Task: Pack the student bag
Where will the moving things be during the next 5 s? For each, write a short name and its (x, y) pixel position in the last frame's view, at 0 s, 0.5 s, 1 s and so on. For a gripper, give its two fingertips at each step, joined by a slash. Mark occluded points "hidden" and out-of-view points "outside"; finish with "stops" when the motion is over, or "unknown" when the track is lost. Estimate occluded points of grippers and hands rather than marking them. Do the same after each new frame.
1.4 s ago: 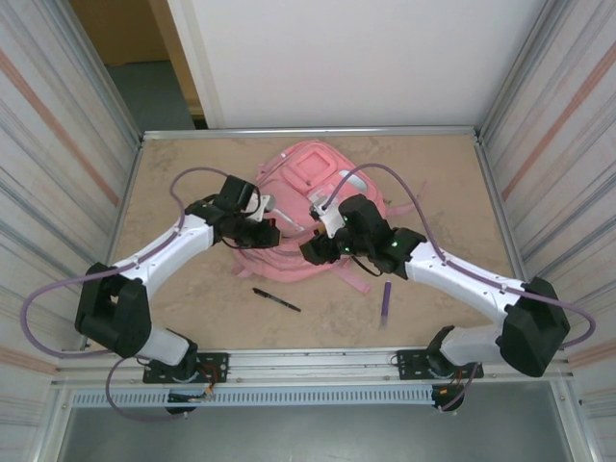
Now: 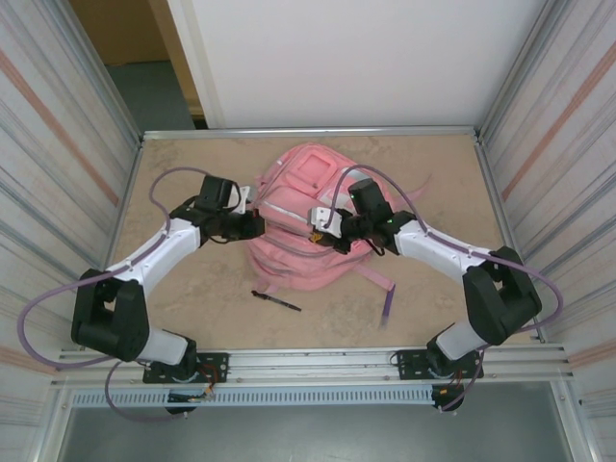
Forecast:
pink backpack: (317, 218) (322, 220) (328, 222) (333, 224) (336, 225) (339, 227) (338, 230) (337, 234) stops
robot's left gripper: (267, 226)/(267, 226) (300, 241)/(300, 241) (303, 241)/(303, 241) (278, 230)/(278, 230) (289, 240)/(290, 240) (294, 244)/(294, 244) (264, 222)/(264, 222) (278, 236)/(288, 249) (296, 251)/(299, 264) (300, 263)/(300, 263) (296, 243)/(296, 243)
robot's right gripper: (312, 236)/(312, 236) (308, 257)/(310, 242) (312, 242)/(312, 241) (313, 248)/(313, 239) (307, 251)/(308, 234) (303, 245)/(303, 243) (306, 251)/(306, 250) (309, 252)/(309, 251) (315, 261)/(315, 260) (316, 264)/(316, 263) (315, 259)/(314, 258)

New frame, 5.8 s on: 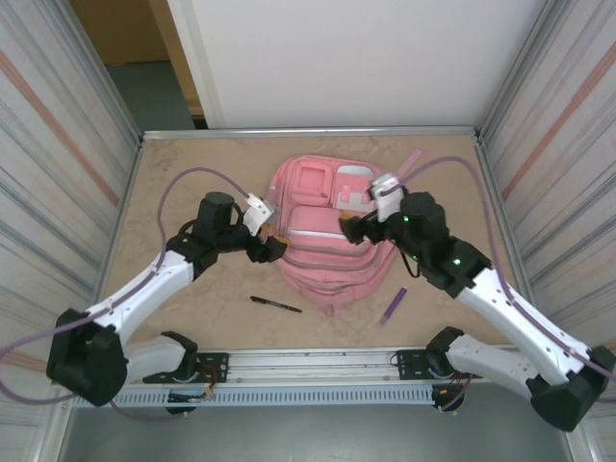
purple marker: (392, 307) (392, 307) (392, 307) (390, 303) (389, 291) (390, 283) (384, 276) (354, 254) (345, 242) hidden hidden
robot's left gripper: (277, 224)/(290, 241) (277, 228)/(299, 255) (292, 235)/(307, 266) (299, 222)/(311, 255) (315, 224)/(314, 259) (317, 241)/(316, 253) (321, 233)/(321, 235) (325, 221)/(326, 222) (330, 220)/(331, 222) (325, 219)/(326, 220) (319, 223)/(322, 229)
robot's right gripper: (342, 215)/(375, 194) (393, 290)/(419, 306) (377, 304)/(397, 317) (383, 308)/(386, 310) (387, 285)/(390, 287) (384, 283)/(386, 286) (376, 277)/(379, 280) (348, 251)/(350, 254) (342, 236)/(344, 245) (338, 240)/(345, 256) (327, 274)/(358, 272)

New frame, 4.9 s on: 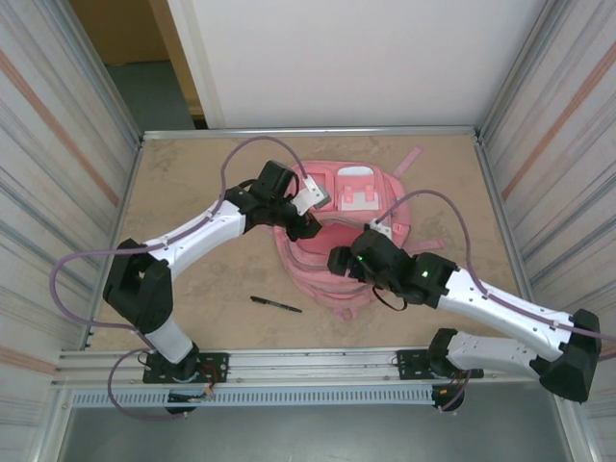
black pen: (275, 304) (275, 304) (275, 304) (273, 312) (289, 282) (286, 309) (282, 326) (282, 326) (282, 327) (299, 300) (351, 250)
robot's left gripper: (320, 222)/(323, 227) (294, 228)/(303, 236) (225, 250)/(243, 248) (221, 263)/(238, 261) (230, 252)/(244, 252) (298, 254)/(308, 277) (252, 236)/(272, 243) (232, 254)/(252, 254) (225, 254)/(245, 254) (229, 252)/(243, 252) (292, 256)/(304, 279)
robot's right gripper: (333, 260)/(363, 265) (299, 338)/(314, 308) (271, 316)/(281, 301) (280, 320)/(283, 316) (292, 298)/(292, 297) (360, 249)/(361, 248) (315, 323)/(325, 304) (284, 345)/(277, 323) (284, 332)/(282, 326) (296, 321)/(296, 319) (362, 238)/(362, 238)

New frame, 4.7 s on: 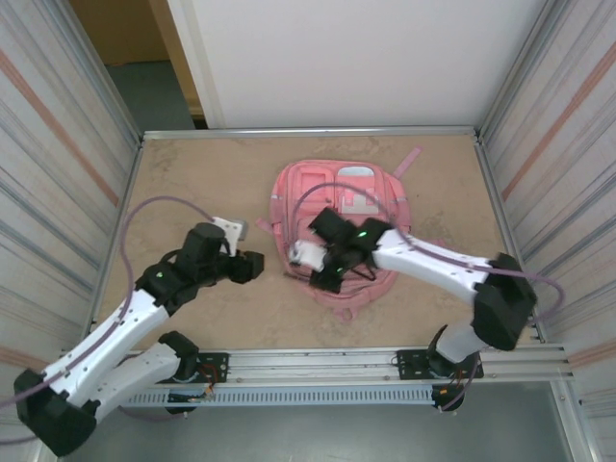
black pen: (311, 281) (377, 230) (379, 229) (374, 238) (371, 247) (382, 280) (390, 290) (397, 299) (398, 300) (391, 288) (386, 280)
robot's left gripper: (246, 252)/(264, 257) (308, 252)/(315, 277) (323, 248)/(325, 269) (330, 248)/(330, 249) (326, 224)/(333, 244) (331, 234)/(332, 236) (328, 225)/(329, 227) (328, 225)/(329, 227) (330, 229)/(331, 231) (330, 228)/(331, 230) (326, 222)/(327, 223)
robot's right gripper: (311, 285)/(312, 284) (377, 232)/(377, 232) (379, 230)/(379, 230) (375, 239)/(375, 239) (372, 249)/(372, 249) (361, 240)/(361, 240) (390, 247)/(414, 253) (408, 284)/(418, 311) (403, 303)/(406, 318) (403, 307)/(403, 309) (377, 253)/(378, 253)

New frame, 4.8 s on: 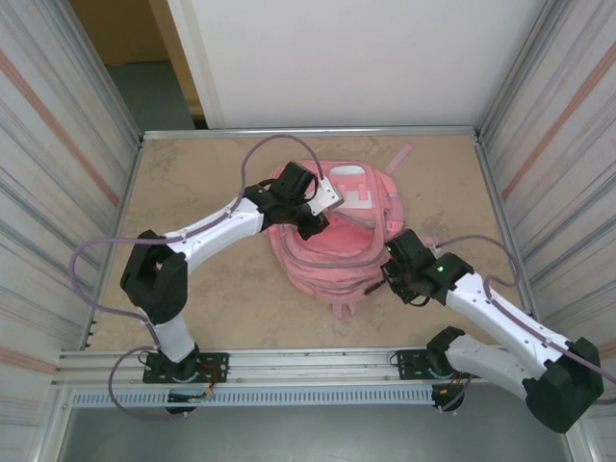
robot's left gripper: (328, 220)/(329, 221) (326, 223)/(327, 225) (327, 226)/(328, 227) (327, 227)/(329, 228) (325, 227)/(330, 232) (303, 221)/(311, 226) (282, 242)/(296, 241) (288, 248)/(299, 245) (294, 242)/(306, 239) (302, 244)/(314, 242) (301, 247)/(302, 247)
robot's right gripper: (388, 278)/(389, 279) (349, 234)/(350, 234) (339, 242)/(339, 242) (335, 247)/(336, 246) (335, 256)/(335, 245) (332, 276)/(334, 260) (320, 264)/(333, 252) (363, 254)/(379, 256) (367, 245)/(383, 249) (384, 243)/(399, 251) (369, 238)/(381, 245)

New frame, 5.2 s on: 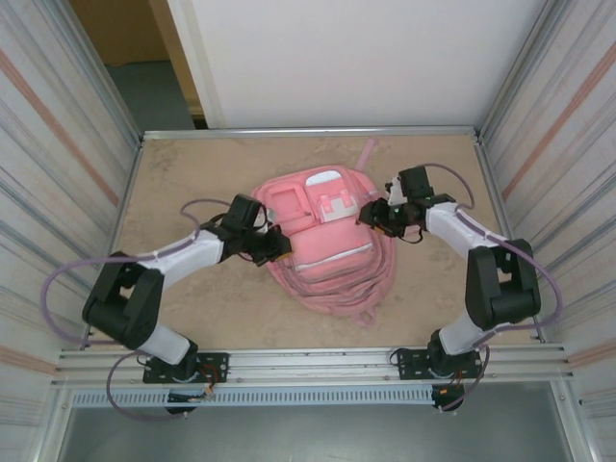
pink backpack: (327, 239) (317, 238) (306, 238) (281, 235) (269, 233) (269, 233) (272, 235) (272, 236) (279, 227) stops
robot's left gripper: (295, 250)/(295, 250) (297, 259)/(298, 259) (294, 258)/(295, 257) (283, 260)/(283, 260) (281, 262)/(281, 262) (282, 261)/(282, 261) (284, 261)/(284, 261) (281, 259)/(281, 259) (263, 249)/(264, 249) (250, 236)/(257, 224) (265, 263)/(270, 255)
robot's right gripper: (359, 220)/(370, 226) (320, 182)/(330, 187) (329, 243)/(339, 246) (313, 277)/(322, 277) (316, 244)/(324, 244) (298, 283)/(308, 282) (289, 280)/(300, 279) (296, 276)/(297, 276) (304, 271)/(304, 271) (288, 269)/(289, 269) (274, 277)/(275, 277)

